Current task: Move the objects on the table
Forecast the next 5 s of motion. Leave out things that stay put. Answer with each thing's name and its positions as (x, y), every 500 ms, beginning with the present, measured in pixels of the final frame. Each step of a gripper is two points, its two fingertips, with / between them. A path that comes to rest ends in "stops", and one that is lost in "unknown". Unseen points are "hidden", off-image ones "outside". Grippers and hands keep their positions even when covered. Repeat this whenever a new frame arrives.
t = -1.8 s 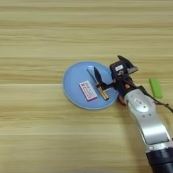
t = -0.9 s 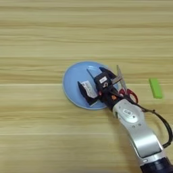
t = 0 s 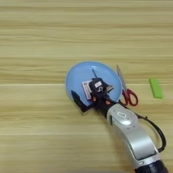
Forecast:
blue round plate: (94, 85) (93, 86) (95, 86) (95, 87) (94, 88) (93, 90) stops
red and white staple box: (90, 90) (89, 90) (90, 91) (91, 92) (91, 92) (91, 93) (92, 91) (98, 83) (104, 75) (115, 75) (127, 74)
screwdriver with yellow and black handle: (101, 86) (104, 86) (107, 87) (108, 88) (107, 89) (105, 90) stops
black robot gripper: (71, 91)/(93, 79) (75, 89)/(97, 79) (75, 91)/(97, 81) (76, 92)/(96, 82) (79, 91)/(94, 83) (81, 89)/(92, 84) (83, 88)/(94, 83) (88, 79)/(100, 75) (94, 71)/(106, 68) (106, 70)/(118, 67) (118, 70)/(130, 67)

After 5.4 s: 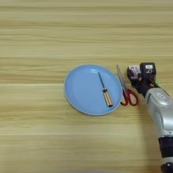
red and white staple box: (136, 74) (136, 77) (136, 79) stops
black robot gripper: (128, 69)/(140, 67) (128, 72)/(140, 70) (127, 73)/(142, 71) (123, 71)/(146, 69) (118, 68)/(146, 66) (113, 65)/(142, 62) (105, 69)/(132, 65) (96, 73)/(122, 67) (93, 78)/(118, 71) (91, 82)/(116, 75) (91, 86)/(114, 80)

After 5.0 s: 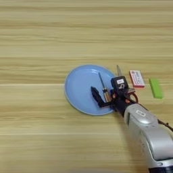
screwdriver with yellow and black handle: (105, 90) (106, 90) (107, 89) (105, 89) (105, 88) (106, 87) (106, 83) (106, 78) (120, 75) (139, 72) (159, 75)
black robot gripper: (91, 86)/(114, 80) (91, 87)/(112, 81) (92, 88)/(110, 81) (96, 87)/(106, 83) (98, 86)/(105, 84) (100, 85)/(106, 83) (100, 81)/(106, 79) (100, 76)/(106, 74) (115, 72)/(121, 71) (134, 69)/(140, 68) (155, 72)/(160, 72)

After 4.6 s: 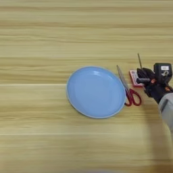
screwdriver with yellow and black handle: (142, 71) (164, 75) (169, 85) (169, 89) (170, 89) hidden hidden hidden hidden hidden hidden
green rectangular block: hidden (156, 88) (156, 88) (156, 88) (156, 88) (153, 88) (149, 88) stops
black robot gripper: (137, 69)/(144, 68) (159, 73)/(165, 72) (165, 82)/(171, 81) (164, 85)/(171, 84) (164, 83)/(172, 83) (158, 83)/(172, 83) (154, 82)/(172, 82) (151, 78)/(172, 77) (147, 74)/(172, 73) (143, 75)/(172, 73) (142, 81)/(170, 78)

